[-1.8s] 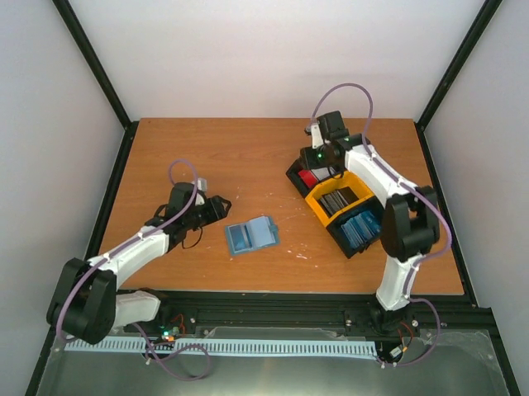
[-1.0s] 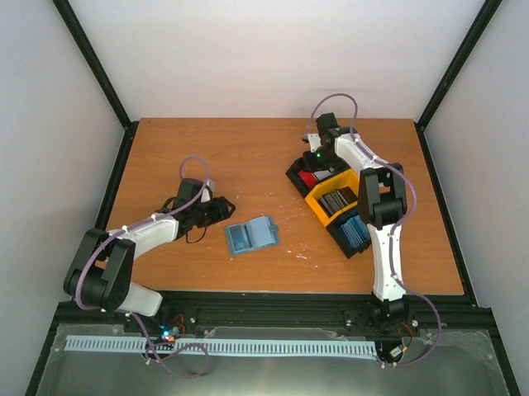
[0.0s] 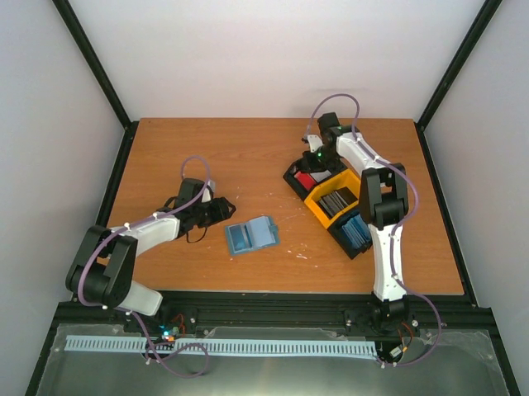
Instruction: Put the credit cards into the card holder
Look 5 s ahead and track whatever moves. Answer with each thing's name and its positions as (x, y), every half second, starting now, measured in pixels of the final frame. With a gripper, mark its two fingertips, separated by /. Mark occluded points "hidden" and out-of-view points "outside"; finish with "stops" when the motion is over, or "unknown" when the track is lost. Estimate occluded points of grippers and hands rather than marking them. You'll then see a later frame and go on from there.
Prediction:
red credit card: (305, 180) (304, 180) (303, 180) (301, 178) (296, 172) (291, 165) (302, 156) (309, 160) (309, 164) (309, 163) (305, 156)
robot's left gripper: (222, 213)/(234, 208) (222, 213)/(234, 208) (222, 213)/(234, 208) (220, 209)/(233, 204) (223, 203)/(238, 197) (235, 191)/(249, 185) (267, 156)/(276, 151) (297, 166)/(301, 159) (306, 167)/(307, 164) (307, 163)/(307, 163) (302, 156)/(302, 156)
robot's right gripper: (301, 172)/(305, 172) (298, 177)/(303, 177) (300, 180)/(304, 180) (303, 172)/(303, 172) (310, 151)/(310, 151) (298, 162)/(298, 162) (312, 148)/(312, 148) (319, 155)/(319, 155) (318, 159)/(318, 159) (315, 159)/(319, 165) (319, 143)/(321, 146)

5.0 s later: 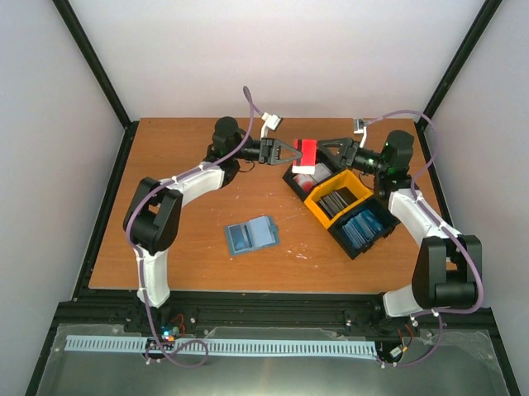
red credit card: (304, 156) (300, 147) (291, 143) (290, 142) (289, 140) (290, 142) (290, 144) stops
robot's left gripper: (302, 156)/(302, 156) (297, 149)/(297, 149) (287, 142)/(287, 141) (286, 140)/(286, 139) (285, 140)/(284, 139) (285, 141)/(285, 141) (285, 143)/(285, 143) stops
robot's right gripper: (318, 144)/(320, 147) (311, 158)/(313, 157) (310, 153)/(309, 154) (302, 153)/(302, 155) (302, 150)/(303, 152) (302, 152)/(302, 153) (300, 148)/(300, 150) (304, 148)/(306, 150) (303, 151)/(306, 154) (301, 158)/(304, 161) (297, 154)/(299, 158)

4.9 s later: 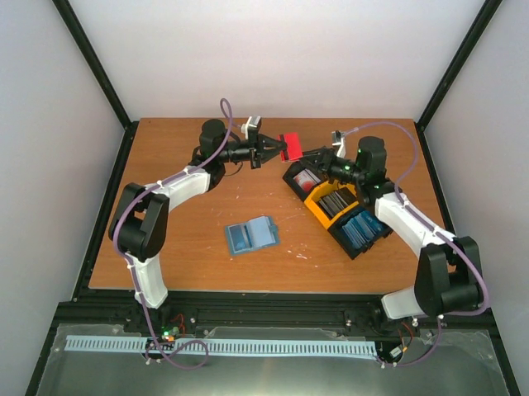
red credit card: (291, 147) (288, 147) (298, 154) (300, 157) (284, 165) (260, 187) (257, 189) (254, 197) (250, 214) (246, 230) (246, 236)
red credit card: (305, 180) (292, 148) (302, 151) (313, 153) (319, 149) (310, 171) (307, 176) stops
robot's left gripper: (287, 148)/(287, 147) (286, 148)/(286, 147) (293, 156)/(293, 154) (295, 158)/(295, 158) (280, 165)/(280, 165) (257, 188)/(257, 188) (253, 187)/(253, 187) (251, 190)/(251, 190) (238, 229)/(238, 229) (242, 235)/(242, 235) (244, 235)/(244, 235)
robot's right gripper: (298, 155)/(301, 159) (296, 152)/(296, 152) (309, 158)/(309, 158) (319, 159)/(319, 160) (325, 153)/(325, 153) (315, 175)/(316, 175) (312, 176)/(316, 175) (298, 172)/(310, 171) (264, 214)/(273, 213) (267, 230)/(274, 228) (271, 235)/(277, 234)

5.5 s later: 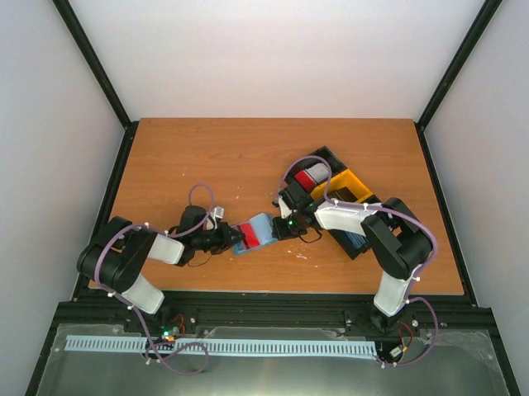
red credit card: (248, 235) (247, 235) (246, 236) (247, 235) (248, 233) (249, 232) (246, 233) (241, 236) (233, 239) stops
blue card holder: (253, 233) (250, 233) (249, 233) (248, 233) (248, 233) (247, 233) (245, 235) (239, 239) (231, 244) stops
robot's left gripper: (245, 236)/(245, 236) (245, 236)/(245, 235) (242, 237)/(242, 236) (247, 234)/(247, 234) (248, 233)/(251, 230) (246, 233)/(257, 225) (244, 234)/(261, 224) (237, 238)/(256, 228) (228, 242)/(251, 230) (224, 244)/(246, 234) (235, 232)/(255, 227)
robot's right gripper: (273, 235)/(275, 235) (270, 235)/(273, 235) (269, 236)/(271, 236) (269, 236)/(271, 236) (268, 236)/(270, 236) (268, 236)/(269, 236) (267, 236)/(269, 236) (263, 238)/(265, 238) (264, 240)/(265, 240) (262, 240)/(264, 240) (266, 223)/(271, 223)

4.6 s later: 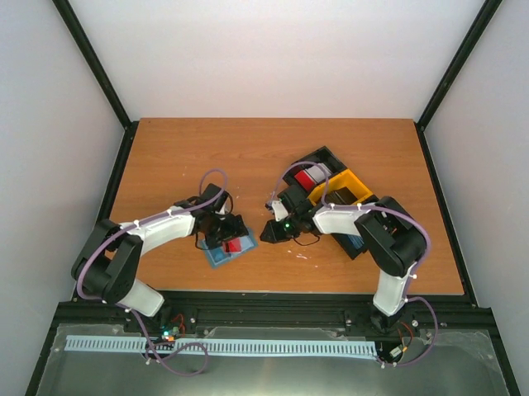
red credit card: (231, 241) (232, 238) (233, 234) (234, 233) (234, 232) stops
blue card holder: (229, 245) (230, 241) (232, 236) stops
robot's left gripper: (227, 243)/(248, 234) (234, 230)/(256, 225) (225, 230)/(251, 224) (225, 237)/(249, 229) (226, 241)/(247, 233) (230, 241)/(249, 233) (226, 240)/(246, 231) (225, 242)/(239, 235) (228, 239)/(235, 235) (222, 238)/(230, 235) (231, 238)/(234, 236)
robot's right gripper: (261, 238)/(264, 237) (265, 217)/(271, 216) (263, 216)/(270, 215) (264, 231)/(271, 230) (261, 235)/(267, 234) (257, 237)/(261, 237) stops

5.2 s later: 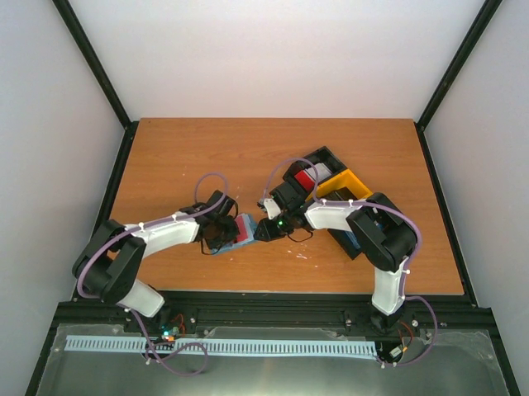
robot's left gripper: (232, 238)/(235, 237) (220, 241)/(226, 237) (217, 242)/(235, 229) (225, 238)/(237, 229) (229, 235)/(240, 228) (231, 233)/(240, 228) (222, 231)/(237, 223) (199, 237)/(216, 226) (201, 241)/(215, 231) (205, 239)/(220, 229) (211, 238)/(225, 229)
robot's right gripper: (255, 237)/(259, 236) (254, 238)/(259, 236) (252, 237)/(258, 236) (252, 236)/(258, 235) (252, 236)/(258, 235) (252, 236)/(258, 235) (258, 228)/(264, 227) (251, 228)/(255, 228) (248, 234)/(253, 233) (246, 233)/(251, 233) (241, 234)/(246, 234)

